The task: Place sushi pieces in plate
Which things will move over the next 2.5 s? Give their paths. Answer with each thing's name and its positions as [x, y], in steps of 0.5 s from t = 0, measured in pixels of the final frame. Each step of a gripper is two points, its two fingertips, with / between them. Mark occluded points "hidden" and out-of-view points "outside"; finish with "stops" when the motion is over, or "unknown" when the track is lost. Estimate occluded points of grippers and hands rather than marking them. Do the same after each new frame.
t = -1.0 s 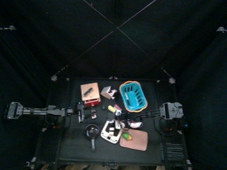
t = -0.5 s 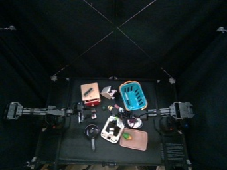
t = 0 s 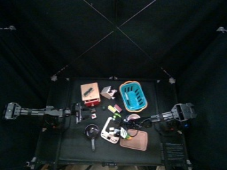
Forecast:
robot's right gripper: [114, 135]/[116, 129] [121, 140]/[123, 135] [127, 141]/[130, 136] [133, 140]/[138, 136] [134, 139]/[139, 135] [134, 139]/[140, 135]

